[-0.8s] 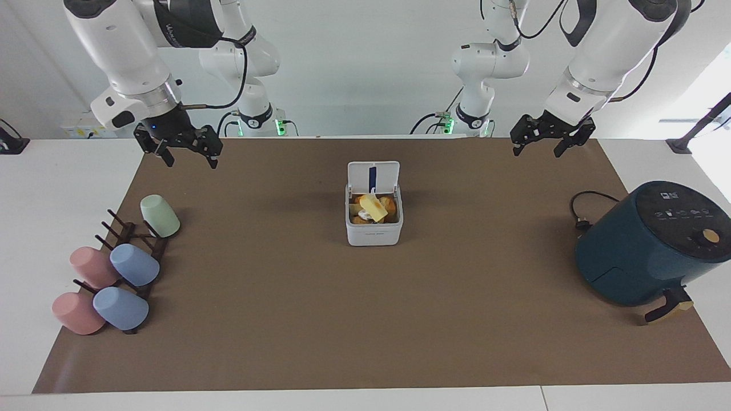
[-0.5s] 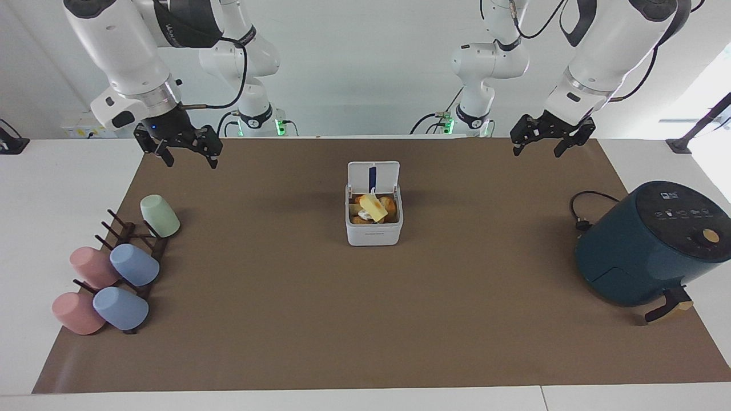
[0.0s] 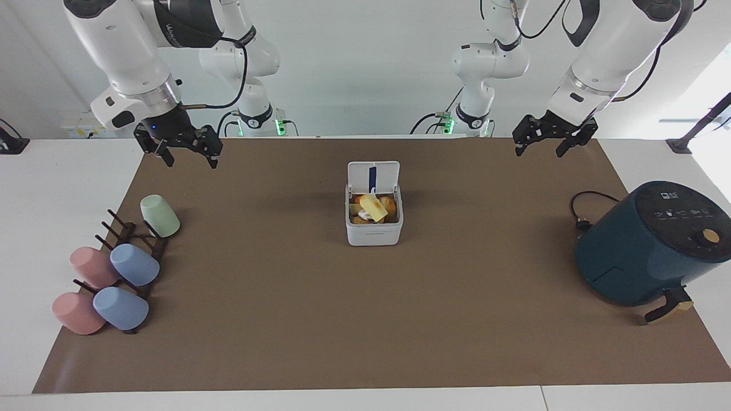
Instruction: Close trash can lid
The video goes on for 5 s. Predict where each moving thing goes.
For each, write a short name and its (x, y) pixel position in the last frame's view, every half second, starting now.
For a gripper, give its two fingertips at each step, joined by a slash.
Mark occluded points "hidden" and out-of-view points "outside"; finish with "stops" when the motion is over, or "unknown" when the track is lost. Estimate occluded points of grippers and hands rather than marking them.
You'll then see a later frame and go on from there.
white trash can lid: (373, 177) (373, 177) (373, 177) (373, 177) (373, 180) (373, 186) (373, 193) (373, 198) stops
robot's left gripper: (521, 153)/(559, 154) (491, 153)/(527, 154) (426, 147)/(428, 147) (385, 148)/(385, 148) (379, 165)/(379, 166) (383, 178)/(383, 178) (380, 194)/(380, 194) (382, 206)/(382, 206) (381, 213)/(381, 213) stops

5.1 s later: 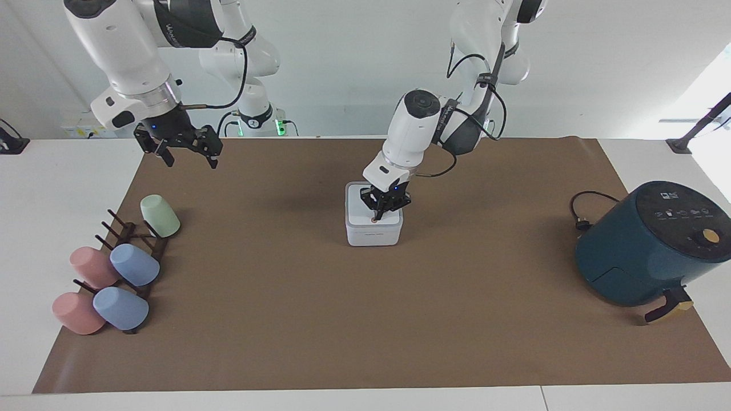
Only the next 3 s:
robot's left gripper: (379, 218)/(379, 218) (381, 213)/(382, 213) (434, 195)/(434, 195) (507, 166)/(530, 167) (516, 141)/(555, 143) (528, 141)/(567, 141) (542, 137)/(580, 135)

